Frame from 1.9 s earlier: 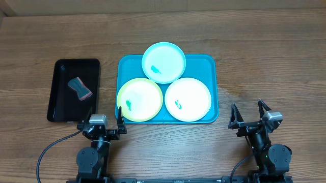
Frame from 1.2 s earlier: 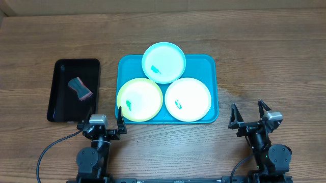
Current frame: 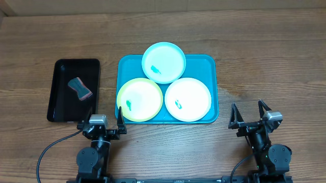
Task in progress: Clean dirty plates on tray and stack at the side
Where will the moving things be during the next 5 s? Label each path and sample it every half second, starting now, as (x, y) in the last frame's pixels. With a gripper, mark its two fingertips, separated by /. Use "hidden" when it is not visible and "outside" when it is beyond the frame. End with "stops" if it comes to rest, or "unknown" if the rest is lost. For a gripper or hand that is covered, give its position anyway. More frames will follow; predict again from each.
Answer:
robot's left gripper: (92, 108)/(119, 108) (92, 108)/(119, 108) (100, 107)/(125, 109) (106, 101)/(123, 110) (86, 78)/(115, 81) (74, 48)/(106, 47) (65, 73)/(88, 62) (64, 94)/(85, 80) (72, 100)/(92, 87) (74, 98)/(91, 88) (85, 97)/(87, 95)

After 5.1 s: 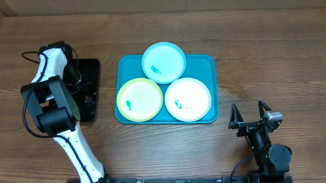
green and red sponge: (84, 92) (83, 92) (82, 91) (81, 90) (80, 91) (79, 93) (77, 95) (73, 84) (90, 77) (136, 93) (143, 101)
robot's left gripper: (85, 96)/(86, 96) (70, 101)/(90, 90) (75, 87)/(81, 83) (64, 94)/(84, 83) (79, 93)/(80, 92) (71, 79)/(71, 79) (69, 73)/(69, 73) (67, 82)/(67, 82) (95, 71)/(95, 71) (142, 92)/(142, 92) (143, 102)/(143, 102)

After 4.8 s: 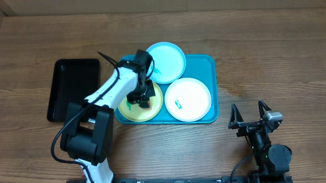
robot's left gripper: (144, 99)/(144, 99) (137, 101)/(144, 98) (122, 81)/(145, 71) (113, 83)/(136, 73) (113, 83)/(136, 73) (111, 83)/(134, 73) (110, 83)/(134, 74) (110, 84)/(134, 75) (111, 85)/(133, 77) (124, 96)/(138, 91) (137, 106)/(146, 102)
robot's right gripper: (234, 104)/(260, 101) (234, 104)/(260, 101) (228, 106)/(251, 99) (233, 122)/(247, 99) (219, 75)/(240, 74) (178, 77)/(193, 74) (160, 88)/(171, 84) (157, 92)/(166, 87) (159, 96)/(166, 92) (163, 96)/(165, 95) (163, 93)/(163, 93)

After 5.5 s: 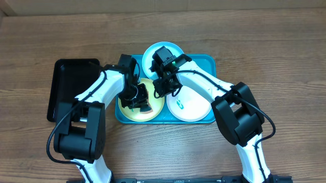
green and red sponge: (144, 103) (144, 103) (144, 103) (143, 101) (141, 97) (139, 93) (145, 101) (141, 94) (141, 93) (140, 101) (120, 98)
robot's left gripper: (141, 105)/(145, 103) (136, 106)/(148, 101) (140, 103)/(145, 100) (142, 102)/(143, 102) (123, 109)/(123, 109) (138, 90)/(138, 90) (139, 99)/(139, 99) (119, 102)/(119, 102) (144, 88)/(144, 88) (134, 103)/(134, 103) (117, 92)/(118, 92)

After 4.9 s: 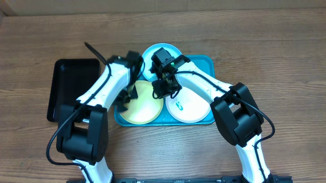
green and red sponge: (123, 103) (103, 84) (81, 90) (81, 96) (81, 96) (79, 95) stops
yellow plate: (140, 102) (141, 101) (136, 93) (142, 90) (148, 86) (148, 83) (165, 78) (191, 73) (209, 74) (227, 75) (238, 75)
robot's left gripper: (118, 101)/(118, 101) (95, 80)/(95, 80) (76, 85)/(76, 85) (76, 92)/(76, 92) (72, 96)/(81, 90) (64, 92)/(79, 80) (59, 92)/(79, 76) (60, 92)/(79, 76) (60, 92)/(79, 76) (59, 92)/(79, 76) (63, 92)/(82, 76)
robot's right gripper: (163, 96)/(163, 96) (163, 93)/(163, 93) (158, 81)/(158, 81) (162, 77)/(162, 77) (164, 74)/(164, 74) (159, 72)/(159, 72) (166, 71)/(166, 71) (225, 69)/(225, 69) (267, 74)/(267, 74) (259, 80)/(268, 85) (216, 59)/(232, 60)

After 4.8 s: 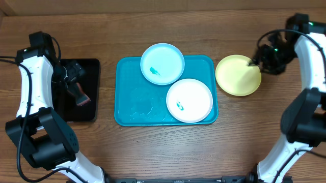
light blue plate: (162, 64) (162, 64) (162, 64) (162, 64) (161, 66) (156, 71) (152, 76) (141, 85) stops
robot's left gripper: (61, 92)/(80, 75) (65, 93)/(84, 76) (65, 92)/(84, 75) (66, 92)/(85, 75) stops
robot's right gripper: (250, 67)/(262, 72) (186, 58)/(208, 50) (184, 71)/(203, 60) (172, 55)/(188, 41) (171, 60)/(183, 49) (172, 61)/(182, 51) (171, 67)/(175, 63) (156, 77)/(161, 70) (162, 75)/(168, 69) (162, 77)/(166, 74) (156, 74)/(163, 68)

